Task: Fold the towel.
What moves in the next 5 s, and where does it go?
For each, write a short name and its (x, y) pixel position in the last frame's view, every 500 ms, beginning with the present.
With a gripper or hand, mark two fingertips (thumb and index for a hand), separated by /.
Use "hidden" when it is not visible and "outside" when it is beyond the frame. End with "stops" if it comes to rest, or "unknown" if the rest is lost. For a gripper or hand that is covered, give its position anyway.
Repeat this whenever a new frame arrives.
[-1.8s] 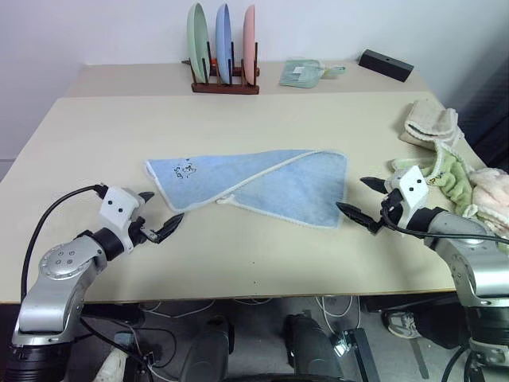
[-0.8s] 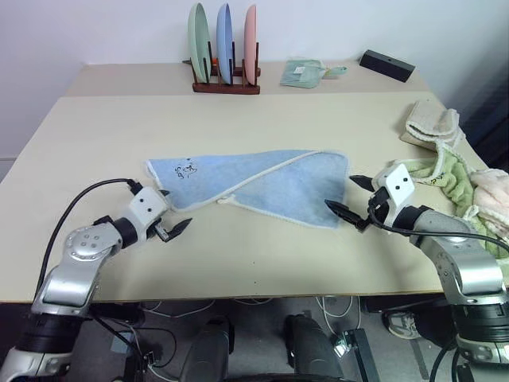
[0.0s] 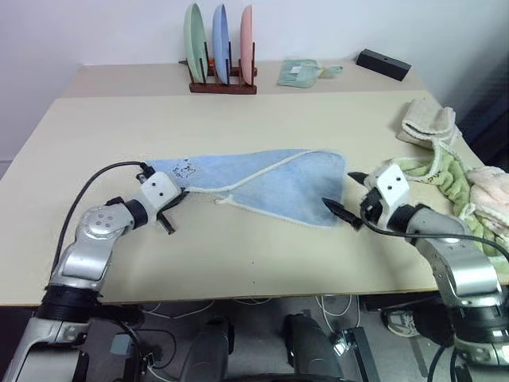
light blue towel: (256, 182) (241, 193) (236, 196) (239, 146) (243, 84) (246, 188) (247, 206) (247, 201) (245, 198) stops
green towel: (458, 196) (458, 196) (458, 196) (453, 192) (446, 187) (456, 194) stops
pale pink towel: (492, 199) (488, 195) (488, 195) (485, 190) (480, 185) (489, 194) stops
beige towel: (428, 123) (425, 122) (425, 122) (421, 118) (416, 113) (425, 120) stops
left gripper: (187, 189)/(189, 192) (168, 222)/(172, 226) (162, 232)/(166, 235) (143, 158)/(148, 161) (121, 64)/(126, 68) (141, 211)/(144, 215) (149, 209)/(152, 213) (154, 192)/(158, 195) (150, 188)/(161, 198) (135, 176)/(156, 187) (142, 168)/(168, 179)
right gripper: (347, 174)/(322, 198) (346, 146)/(326, 174) (328, 154)/(325, 166) (342, 104)/(344, 113) (364, 38)/(368, 49) (356, 200)/(358, 208) (351, 204)/(352, 212) (343, 185)/(343, 192) (339, 172)/(334, 190) (355, 164)/(341, 191) (372, 172)/(348, 197)

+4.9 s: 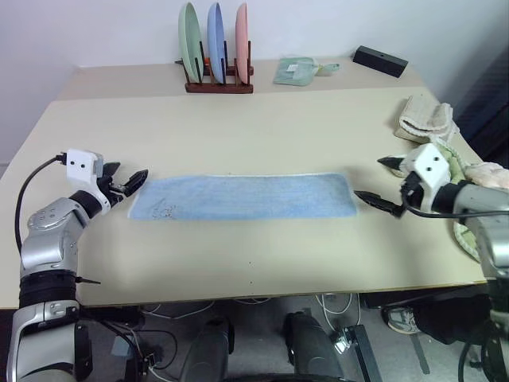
light blue towel: (243, 197) (247, 197) (248, 196) (261, 196) (297, 196) (274, 198) stops
beige towel: (427, 122) (431, 124) (431, 124) (431, 124) (431, 124) (431, 124) (431, 124) (431, 124) (431, 124) (433, 125) (439, 127)
left gripper: (120, 163)/(148, 169) (231, 187)/(248, 215) (246, 199)/(262, 228) (245, 199)/(263, 227) (252, 192)/(269, 220) (250, 193)/(268, 220) (249, 191)/(267, 217) (239, 186)/(260, 210) (228, 202)/(250, 219) (198, 225)/(219, 224) (211, 193)/(214, 196)
right gripper: (377, 160)/(353, 192) (350, 218)/(327, 218) (339, 199)/(333, 200) (361, 193)/(357, 197) (379, 183)/(379, 193) (317, 199)/(313, 207) (309, 188)/(299, 205) (326, 168)/(323, 172) (309, 185)/(303, 193) (308, 163)/(288, 194) (289, 174)/(274, 209)
human hand: outside outside outside outside outside (472, 115)/(466, 118) (470, 105)/(465, 106) (467, 103)/(461, 106) (466, 104)/(460, 105) (469, 105)/(463, 107) (471, 107)/(466, 109)

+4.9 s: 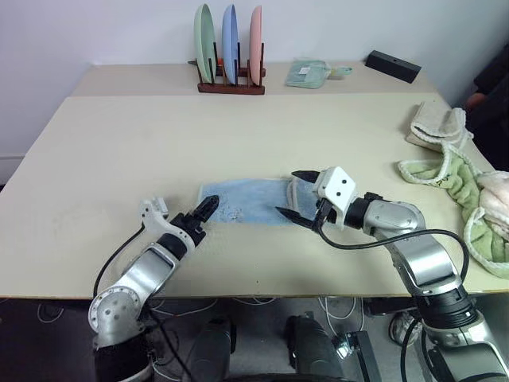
light blue towel: (274, 198) (261, 195) (231, 187) (242, 195) (242, 195) (242, 195) (242, 195) (242, 195) (240, 195) (302, 178) (391, 170)
green towel: (464, 199) (464, 199) (464, 199) (458, 196) (458, 196) (458, 196) (458, 196) (458, 196) (458, 196) (458, 196) (461, 186)
pale pink towel: (496, 204) (496, 204) (496, 204) (492, 199) (492, 199) (492, 199) (492, 199) (492, 199) (492, 199) (491, 198) (490, 195)
beige towel: (439, 127) (439, 127) (439, 127) (431, 124) (431, 124) (431, 124) (431, 124) (431, 124) (431, 124) (428, 123) (424, 120)
left gripper: (215, 195)/(219, 198) (195, 185)/(197, 188) (197, 156)/(200, 159) (262, 204)/(266, 206) (210, 157)/(229, 165) (227, 180)/(232, 184) (226, 190)/(230, 193) (219, 193)/(223, 197) (219, 200)/(222, 204) (231, 200)/(234, 204) (251, 199)/(254, 203)
right gripper: (291, 173)/(275, 207) (282, 181)/(267, 216) (285, 178)/(267, 212) (292, 185)/(274, 215) (307, 177)/(293, 199) (268, 185)/(264, 192) (268, 193)/(260, 196) (281, 195)/(262, 199) (262, 196)/(254, 199) (318, 177)/(315, 180) (405, 176)/(400, 179)
human hand: (472, 107)/(466, 109) (470, 107)/(464, 108) (472, 107)/(467, 110) (466, 103)/(460, 105) (464, 102)/(457, 104) (463, 102)/(457, 104) (464, 101)/(458, 104) (463, 100)/(457, 103) (471, 96)/(464, 100) (471, 114)/(450, 115) (479, 134)/(447, 133)

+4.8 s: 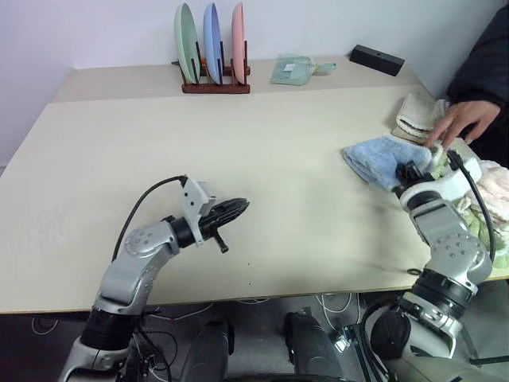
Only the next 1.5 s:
light blue towel: (387, 162) (398, 183) (398, 183) (408, 186)
green towel: (458, 196) (465, 171) (497, 80) (475, 65)
beige towel: (424, 120) (424, 120) (424, 120) (436, 125)
left gripper: (247, 199)/(250, 203) (258, 200)/(261, 204) (241, 182)/(244, 185) (192, 187)/(196, 189)
right gripper: (403, 163)/(398, 166) (409, 194)/(403, 197) (459, 162)/(451, 162) (355, 162)/(324, 184)
human hand: (467, 142)/(425, 145) (498, 122)/(480, 116) outside outside

